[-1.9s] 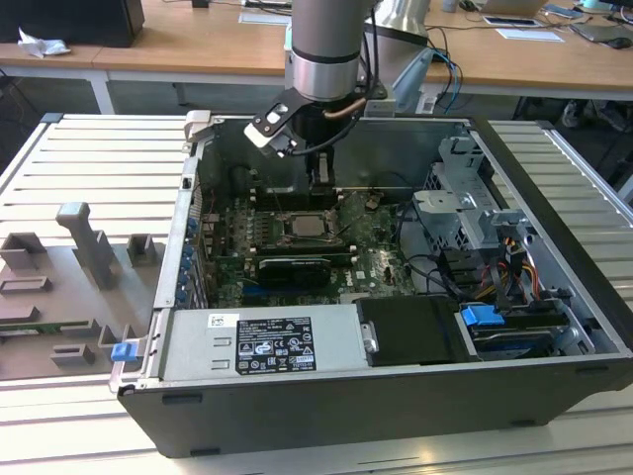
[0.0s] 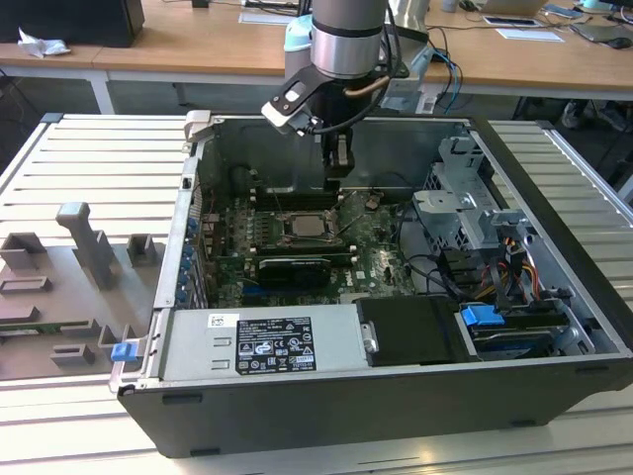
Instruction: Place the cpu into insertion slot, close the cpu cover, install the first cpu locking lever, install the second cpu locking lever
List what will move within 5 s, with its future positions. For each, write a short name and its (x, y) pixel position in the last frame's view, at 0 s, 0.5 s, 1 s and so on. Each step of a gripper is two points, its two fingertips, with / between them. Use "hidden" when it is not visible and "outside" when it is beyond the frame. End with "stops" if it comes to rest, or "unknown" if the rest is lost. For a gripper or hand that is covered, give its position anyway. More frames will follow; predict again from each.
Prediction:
gripper: (332, 192)/(332, 192) (333, 188)/(333, 188) (349, 191)/(349, 191) (360, 195)/(360, 195) (367, 198)/(367, 198) (373, 201)/(372, 201) (374, 205)/(374, 205) (368, 206)/(368, 206) (363, 206)/(363, 206) stops

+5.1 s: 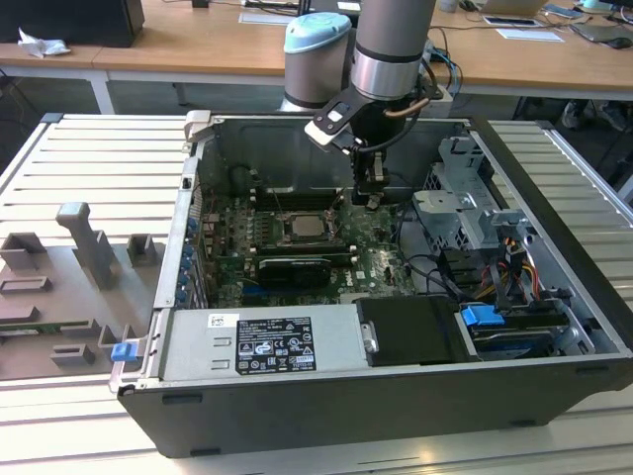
metal cpu cover: (337, 211) (334, 210) (327, 212) (317, 219) (308, 226) stops
gripper: (360, 206)/(360, 206) (354, 206)/(354, 206) (350, 207)/(350, 206) (346, 207)/(346, 207) (342, 208)/(342, 207) (337, 210)/(336, 209) (325, 212)/(325, 212) (313, 214)/(313, 213) stops

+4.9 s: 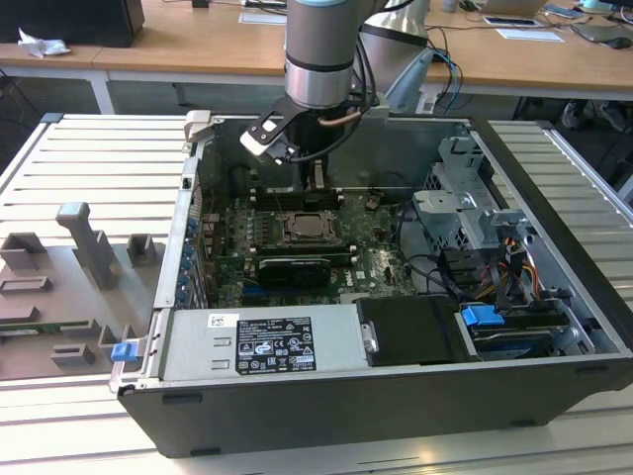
gripper: (310, 213)/(310, 213) (310, 210)/(310, 210) (311, 201)/(311, 200) stops

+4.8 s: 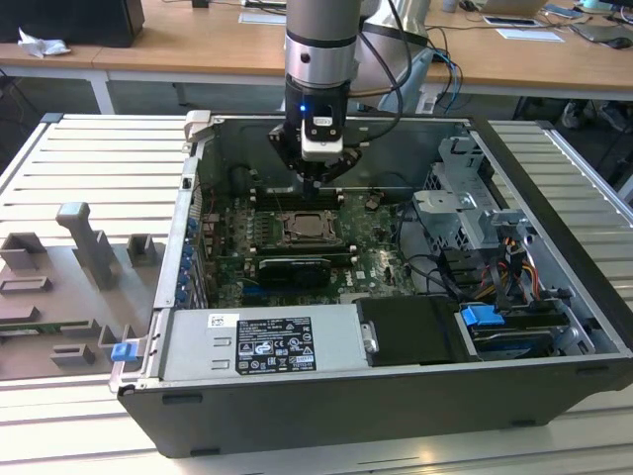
gripper: (311, 200)/(311, 200) (311, 200)/(311, 200) (311, 200)/(311, 200) (311, 200)/(311, 200) (311, 200)/(310, 200) (311, 200)/(310, 200) (310, 200)/(310, 200) (295, 200)/(294, 200) (284, 200)/(284, 200) (272, 200)/(272, 200) (265, 198)/(264, 198)

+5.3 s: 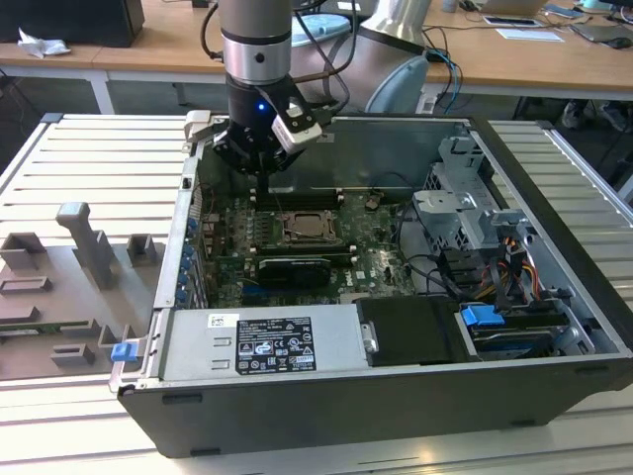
metal cpu locking lever: (278, 203) (279, 203) (279, 202) (280, 202) (285, 202) (290, 203) (295, 203) (301, 204) stops
gripper: (264, 196)/(263, 196) (263, 193)/(263, 193) (263, 191)/(263, 191) (271, 191)/(271, 191) (285, 192)/(285, 192) (293, 192)/(293, 192) (293, 189)/(292, 189) (295, 191)/(295, 191) (302, 195)/(302, 195) stops

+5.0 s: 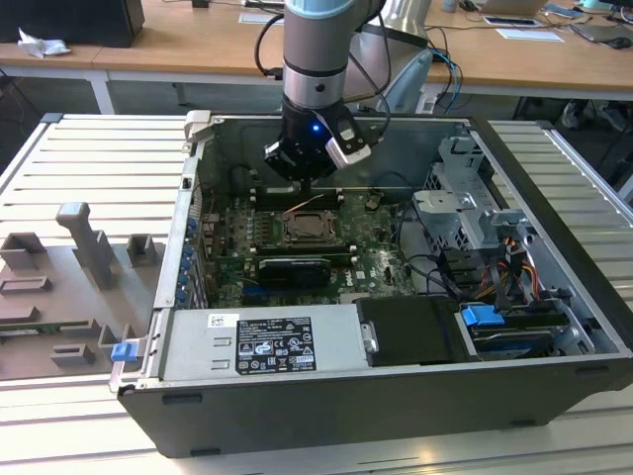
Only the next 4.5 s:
gripper: (305, 198)/(305, 198) (306, 200)/(306, 200) (308, 201)/(308, 201) (310, 201)/(310, 201) (312, 202)/(312, 202) (315, 204)/(314, 204) (316, 206)/(315, 206) (316, 208)/(316, 208) stops

